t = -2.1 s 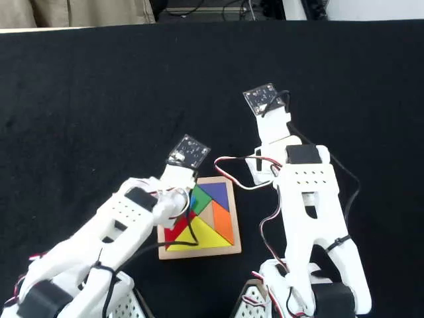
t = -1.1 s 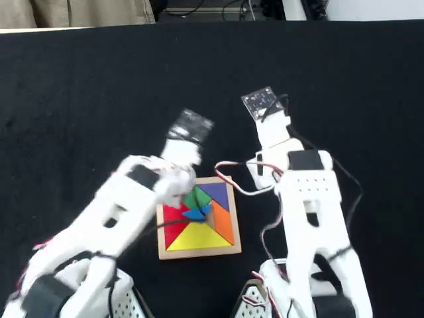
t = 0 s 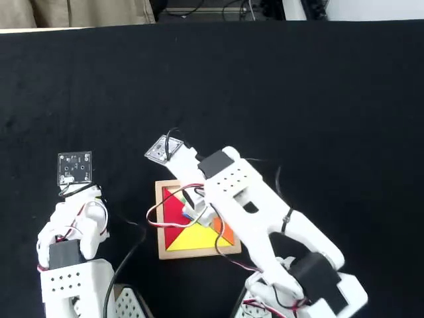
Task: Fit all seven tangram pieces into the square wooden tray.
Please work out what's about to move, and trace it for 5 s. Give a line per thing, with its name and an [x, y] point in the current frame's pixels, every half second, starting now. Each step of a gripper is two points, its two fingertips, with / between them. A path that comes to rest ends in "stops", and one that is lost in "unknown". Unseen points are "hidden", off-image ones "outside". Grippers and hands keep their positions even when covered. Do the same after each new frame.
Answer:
small blue triangle piece: [195, 213] hidden hidden hidden hidden hidden hidden hidden hidden [179, 191] [179, 191]
left gripper: [85, 216]/[91, 216] [85, 216]/[91, 216] [85, 216]/[91, 216] [85, 216]/[91, 216] [85, 216]/[91, 216] [85, 216]/[91, 216] [86, 216]/[92, 216] [87, 216]/[93, 216] [81, 217]/[87, 216] [54, 221]/[59, 218] [51, 223]/[56, 220]
right gripper: [198, 216]/[202, 212] [195, 210]/[199, 206] [192, 205]/[196, 201] [189, 200]/[193, 196] [186, 197]/[190, 193] [176, 195]/[180, 191] [176, 193]/[180, 189] [176, 193]/[180, 189] [175, 203]/[179, 199] [176, 249]/[178, 243] [174, 257]/[175, 252]

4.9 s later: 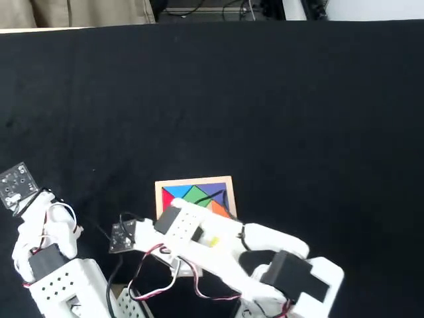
left gripper: [50, 223]/[56, 221] [52, 222]/[57, 219] [60, 205]/[66, 202] [82, 134]/[89, 133] [81, 145]/[87, 143] [79, 156]/[85, 154] [85, 170]/[92, 170] [100, 191]/[107, 192] [101, 207]/[107, 208] stops
right gripper: [175, 260]/[176, 254] [171, 246]/[173, 241] [191, 212]/[194, 208] [282, 107]/[290, 105] [275, 124]/[282, 123] [268, 141]/[275, 140] [262, 161]/[269, 160] [261, 186]/[268, 185] [270, 205]/[276, 205] stops

